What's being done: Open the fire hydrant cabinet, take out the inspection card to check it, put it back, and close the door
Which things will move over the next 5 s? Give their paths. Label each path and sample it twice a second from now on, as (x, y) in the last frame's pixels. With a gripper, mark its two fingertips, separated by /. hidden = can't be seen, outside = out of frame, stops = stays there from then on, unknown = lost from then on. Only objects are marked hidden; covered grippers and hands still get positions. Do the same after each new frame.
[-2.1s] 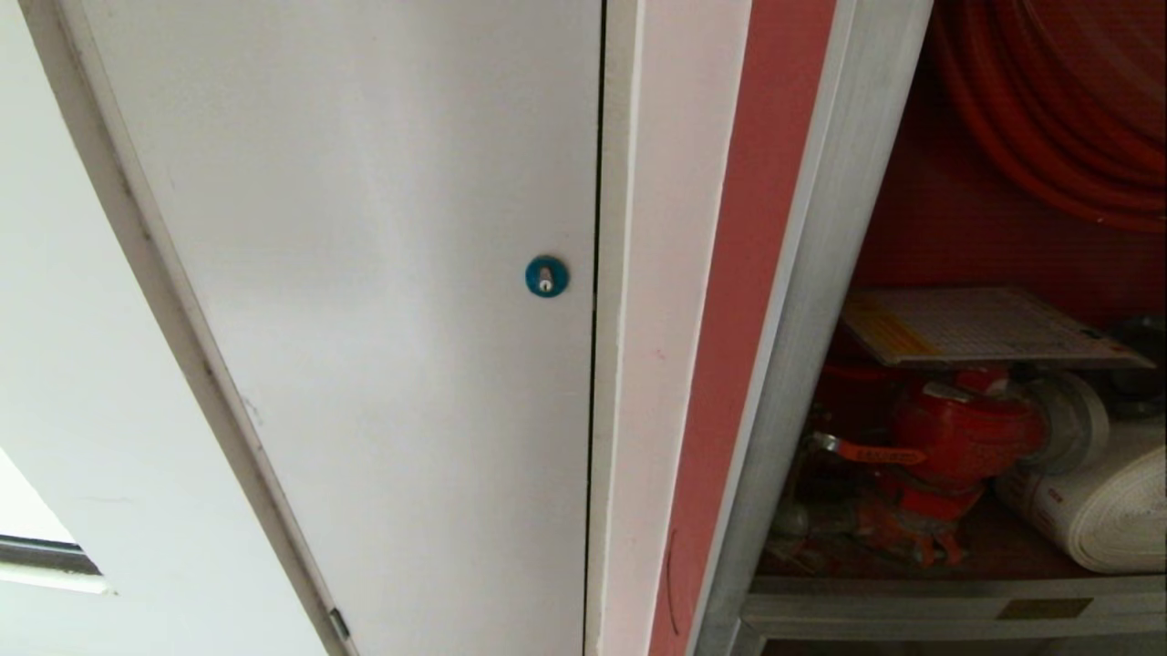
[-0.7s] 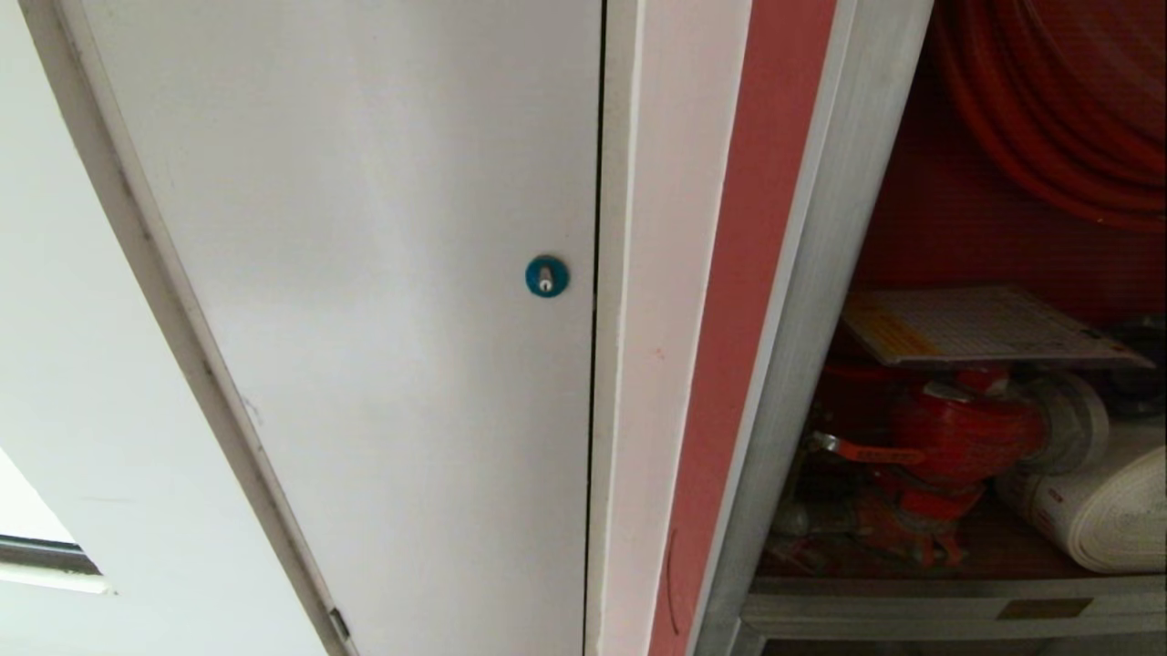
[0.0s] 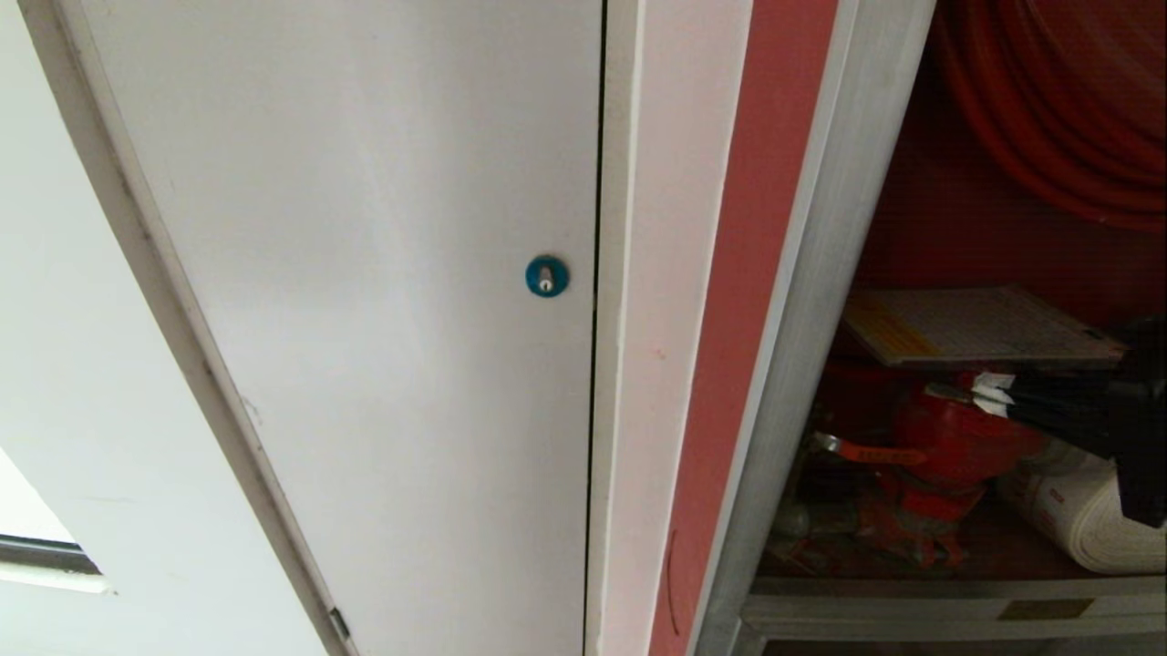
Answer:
laminated inspection card: (985, 326) (985, 326) (985, 326) (985, 326) (985, 326) (980, 323) (994, 327) (1009, 331) (1100, 398) (1148, 527) (1096, 593)
black gripper with white tips: (972, 381)/(972, 397) (958, 321)/(969, 389) (922, 286)/(942, 381) (875, 280)/(905, 377) (864, 273)/(899, 372) (875, 301)/(889, 341) (915, 322)/(924, 348) (958, 342)/(962, 357) (1076, 417)/(1079, 432) outside outside

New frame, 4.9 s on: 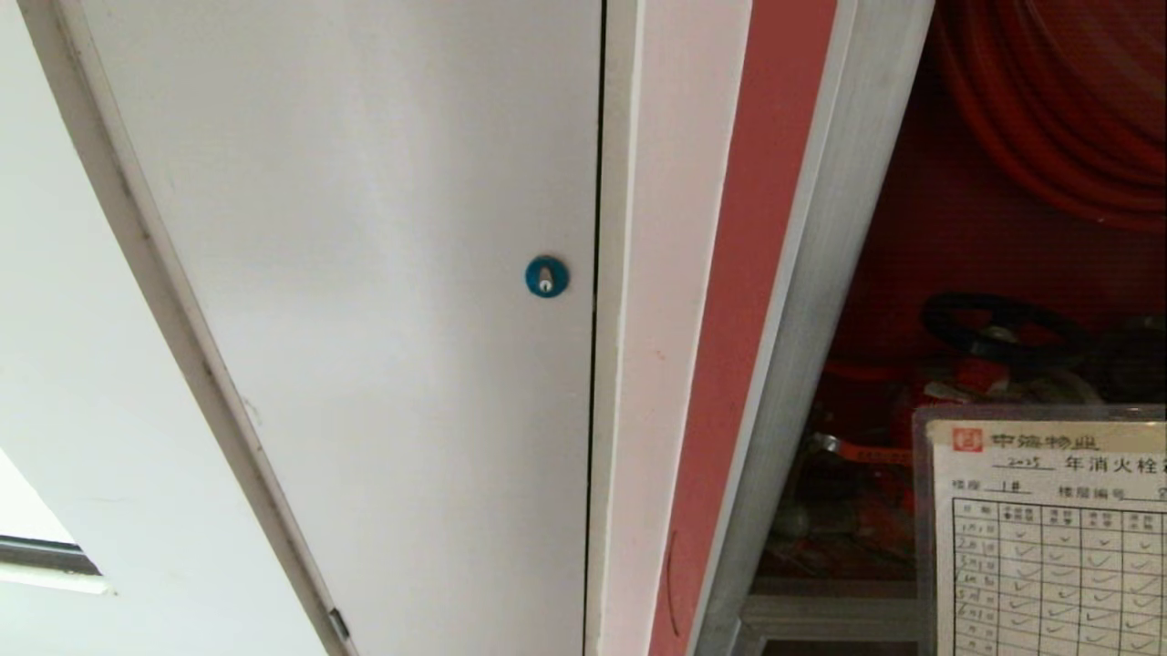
laminated inspection card: (1103, 601) (1047, 535) (981, 459) (892, 387) (868, 368) (863, 371) (863, 375) (872, 371) (887, 368) (933, 369) (1007, 392)
black gripper with white tips: outside outside (966, 654)/(970, 654) (849, 600)/(855, 613) (819, 587)/(824, 600) (816, 590)/(821, 603) (817, 592)/(822, 605) (823, 595)/(828, 607) (835, 599)/(841, 612) (859, 605)/(864, 618) outside

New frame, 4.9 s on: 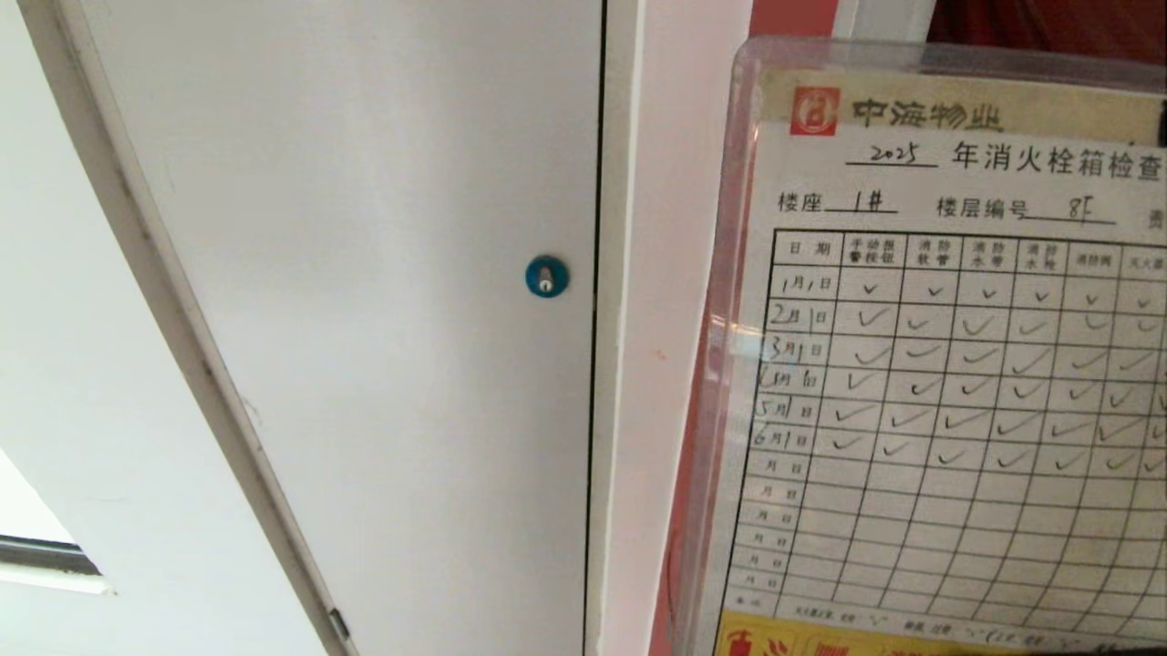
laminated inspection card: (999, 386) (1054, 427) (1094, 414) (1140, 347) (1110, 289) (1088, 328) (1083, 343) (1056, 337) (1025, 310) (994, 299) (986, 297)
black gripper with white tips: outside outside outside outside (1070, 341)/(1074, 355) (1047, 357)/(1050, 370) (1056, 359)/(1059, 372) (1035, 338)/(1038, 351) (991, 304)/(994, 316) (958, 292)/(961, 305) (933, 290)/(937, 303)

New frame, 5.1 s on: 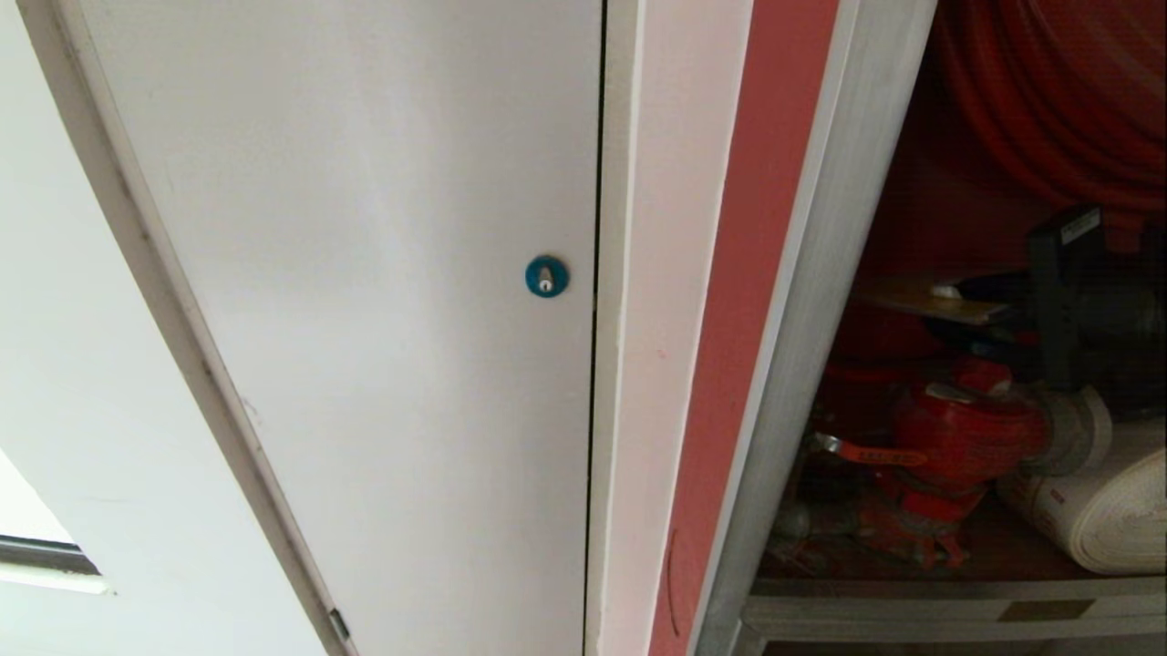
black gripper with white tips: (930, 290)/(934, 302) (917, 279)/(925, 319) (904, 268)/(917, 335) (936, 300)/(964, 393) (968, 332)/(1010, 450) outside outside outside outside outside outside

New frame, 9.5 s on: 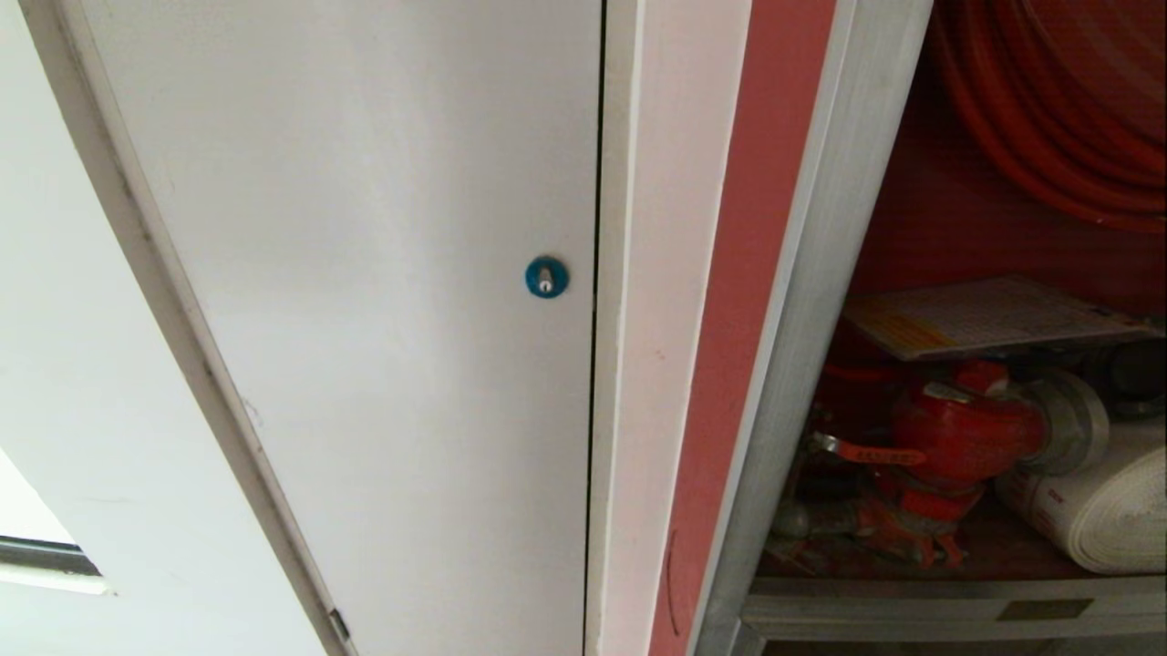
laminated inspection card: (992, 315) (992, 315) (992, 315) (992, 315) (992, 315) (977, 308) (921, 279) (867, 250) (826, 231) (796, 216) (783, 210)

